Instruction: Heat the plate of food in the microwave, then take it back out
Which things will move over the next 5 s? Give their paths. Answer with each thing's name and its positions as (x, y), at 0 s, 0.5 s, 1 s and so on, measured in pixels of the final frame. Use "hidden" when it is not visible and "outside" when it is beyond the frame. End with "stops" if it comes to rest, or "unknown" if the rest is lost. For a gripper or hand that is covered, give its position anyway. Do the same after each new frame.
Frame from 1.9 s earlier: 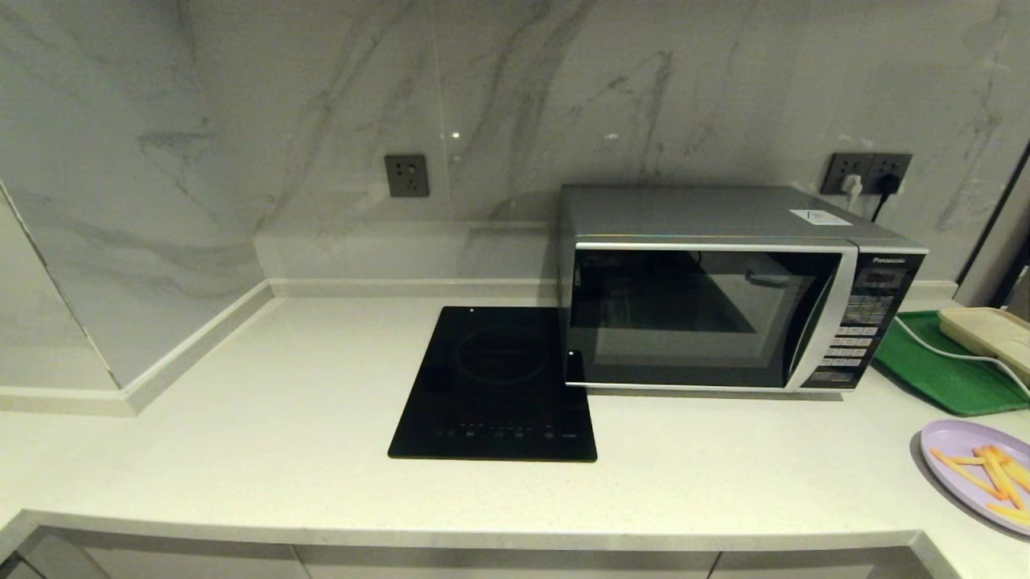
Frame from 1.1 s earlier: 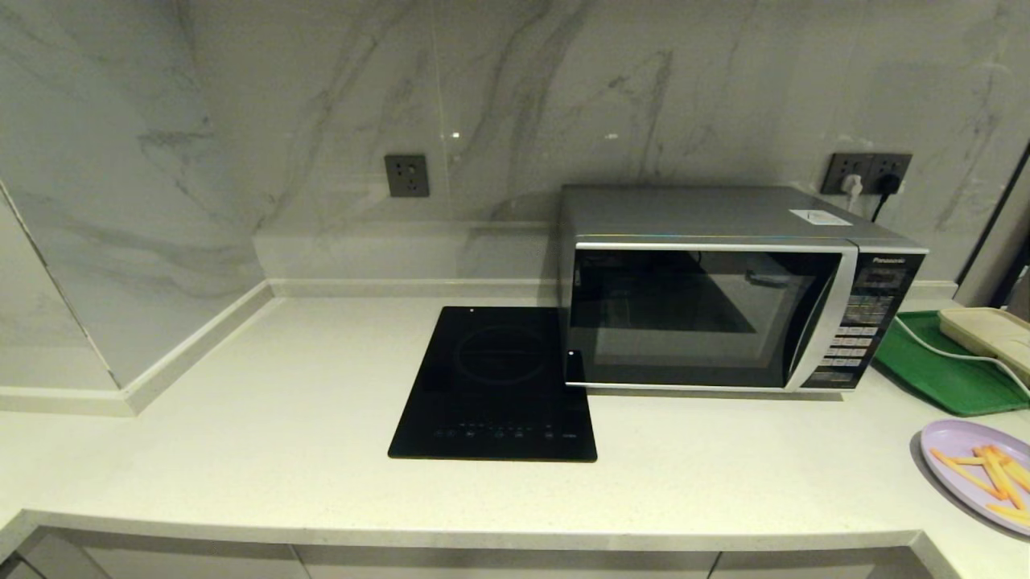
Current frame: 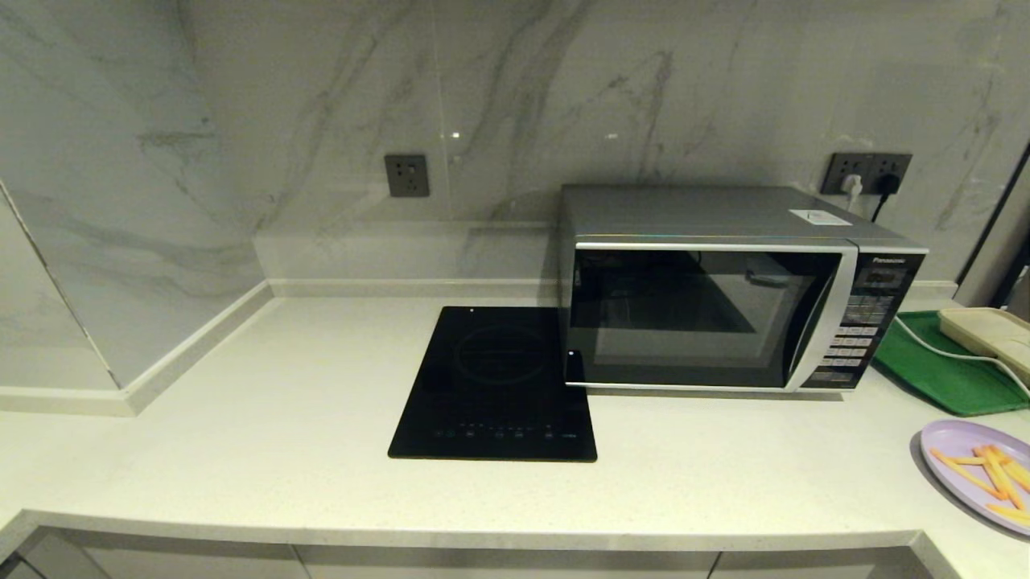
robot's right gripper: outside outside outside outside outside (887, 325) (860, 352) (844, 339) (848, 333) (856, 332) (873, 342)

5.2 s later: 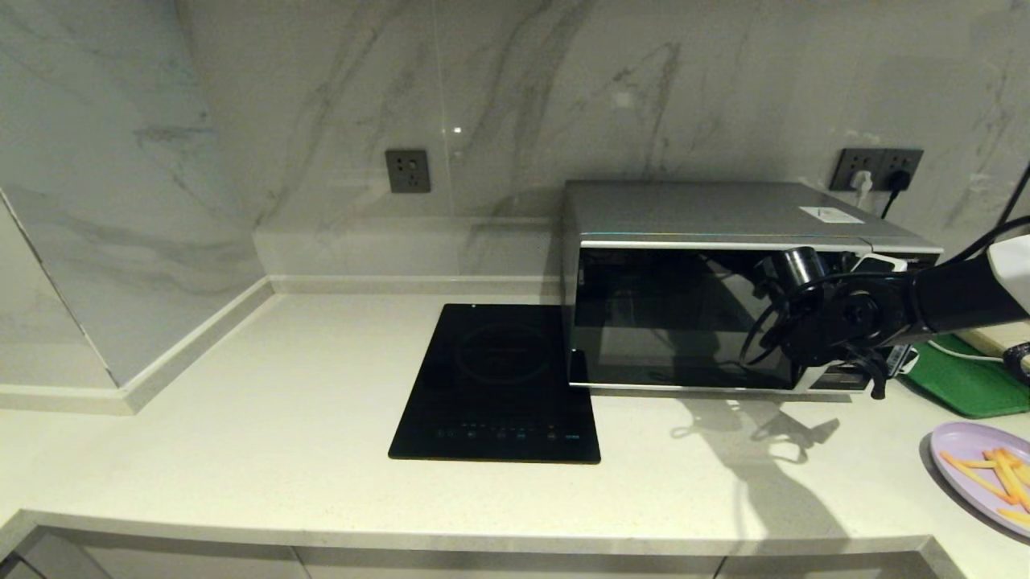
robot's right gripper: (880, 345) (892, 353) (825, 348) (833, 346) (862, 282) (860, 217) (880, 229) (871, 237) (857, 240) (856, 245) (852, 248)

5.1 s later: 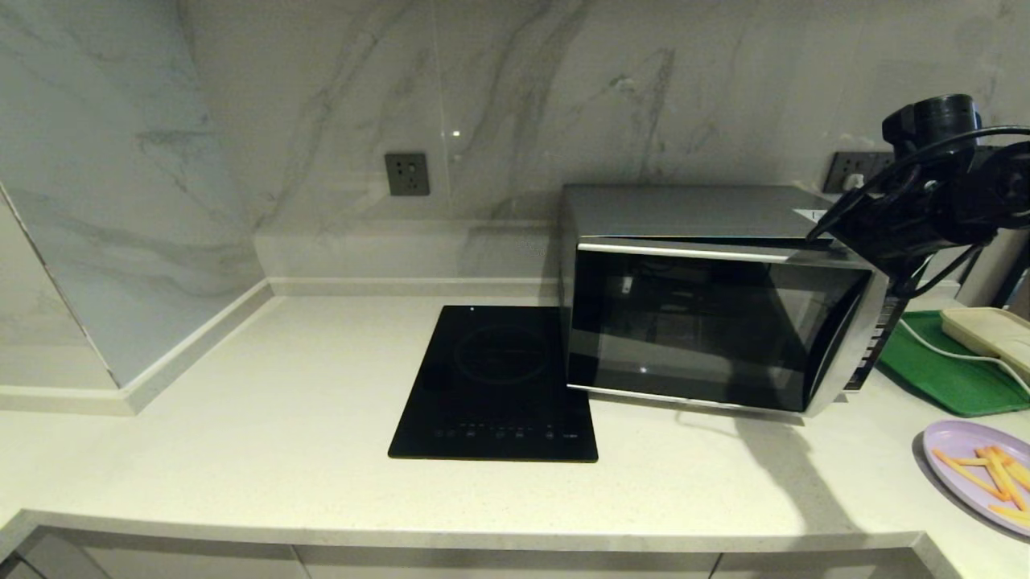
silver-framed microwave door: (718, 326) (727, 342) (736, 361) (737, 379) (734, 394) (726, 405) (681, 424) (619, 431) (576, 430) (602, 433) (595, 431)
robot's right gripper: (854, 251) (879, 265) (976, 293) (1005, 321) (922, 337) (872, 358) (822, 408) (811, 416) (745, 406) (672, 394) (660, 407)

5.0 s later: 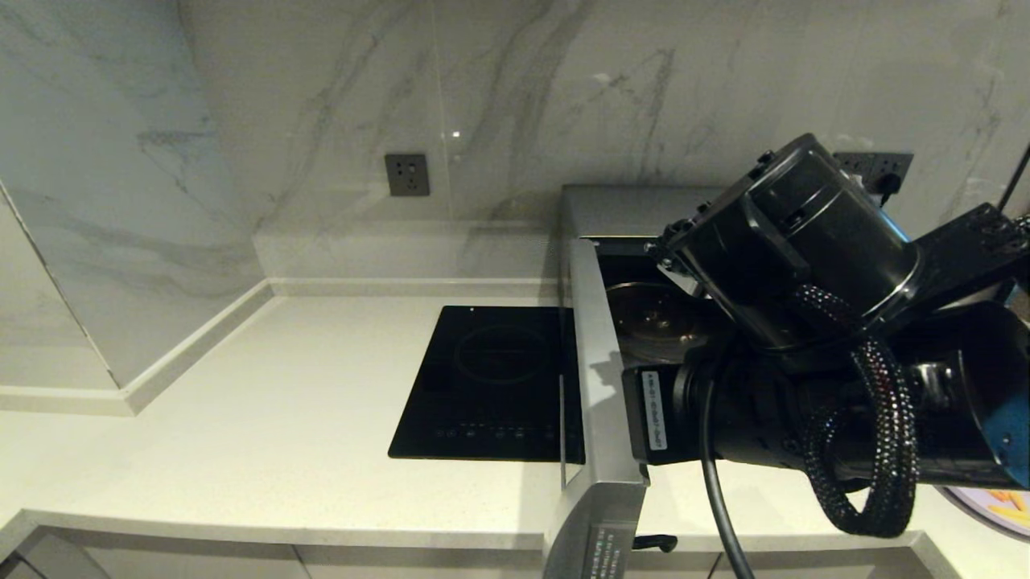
robot's right gripper: (660, 407) (685, 388) (879, 311) outside outside stops

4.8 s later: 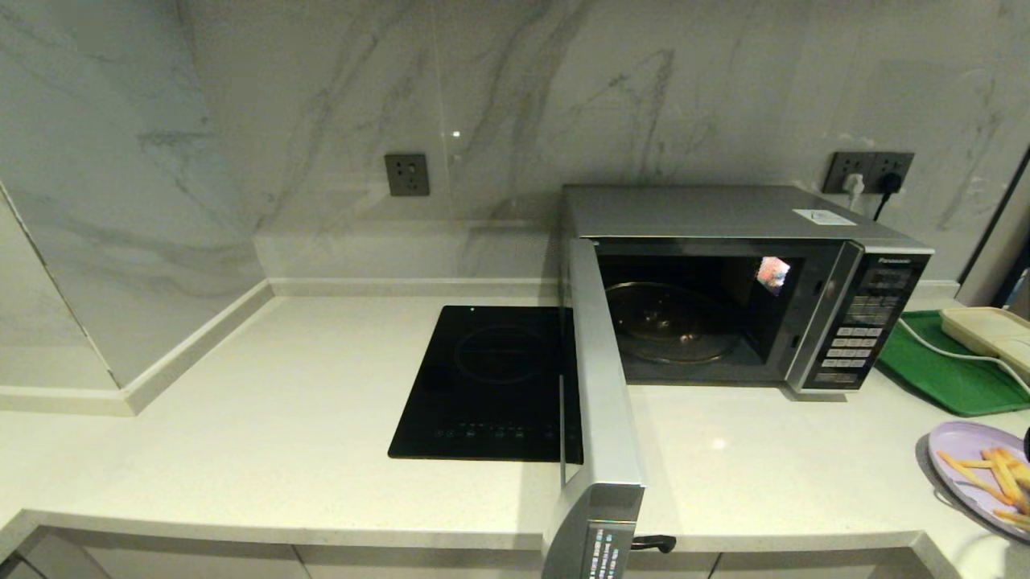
purple plate of fries: (1001, 481) (1018, 491) (1013, 492) (996, 487) (960, 457) (895, 426) (831, 395) (767, 363) (719, 340) (697, 335) (684, 328)
robot's right gripper: outside outside outside outside outside (987, 474) (890, 411) (838, 392) (789, 366) (765, 366) (744, 359)

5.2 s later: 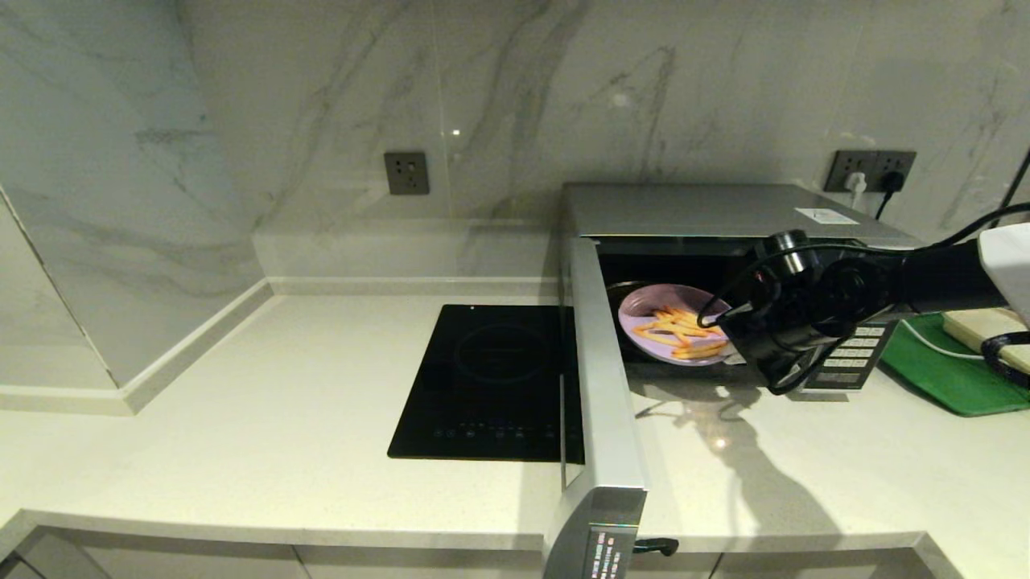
robot's right gripper: (737, 354) (727, 340) (719, 347) (718, 348) (718, 346) (724, 340) (774, 354) (914, 418) (1023, 358) (908, 343) (727, 360)

